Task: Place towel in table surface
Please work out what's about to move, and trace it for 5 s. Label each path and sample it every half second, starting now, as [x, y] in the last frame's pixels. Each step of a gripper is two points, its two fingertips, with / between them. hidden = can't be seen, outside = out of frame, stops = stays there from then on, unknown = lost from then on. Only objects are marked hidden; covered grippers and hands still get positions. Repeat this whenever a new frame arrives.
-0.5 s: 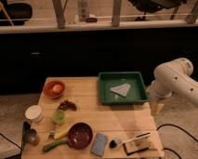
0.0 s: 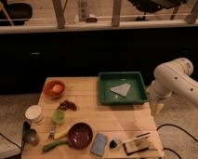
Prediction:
robot's right gripper: [153, 116]/[147, 94] [153, 116]/[147, 94] [153, 116]/[147, 94] [148, 111]/[142, 90] [144, 108]/[138, 87] [142, 105]/[136, 86] [140, 103]/[134, 84] [138, 101]/[134, 82] [137, 99]/[133, 81] [136, 97]/[132, 80] [135, 96]/[131, 79]

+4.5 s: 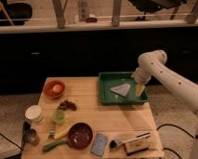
robot's right gripper: [136, 97]/[132, 80] [135, 96]/[131, 79] [134, 96]/[130, 80] [132, 97]/[130, 81] [131, 98]/[129, 82] [130, 99]/[129, 83] [129, 99]/[129, 84] [129, 99]/[129, 84] [129, 100]/[130, 85] stops

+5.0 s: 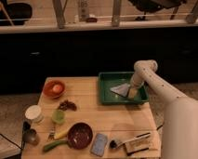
robot's right gripper: [129, 100]/[130, 86] [129, 101]/[130, 86] [129, 101]/[129, 86] [128, 101]/[129, 87] [127, 102]/[128, 87] [128, 102]/[128, 88] [127, 102]/[128, 88] [127, 103]/[127, 88] [128, 103]/[128, 88] [128, 102]/[127, 89] [128, 100]/[128, 88]

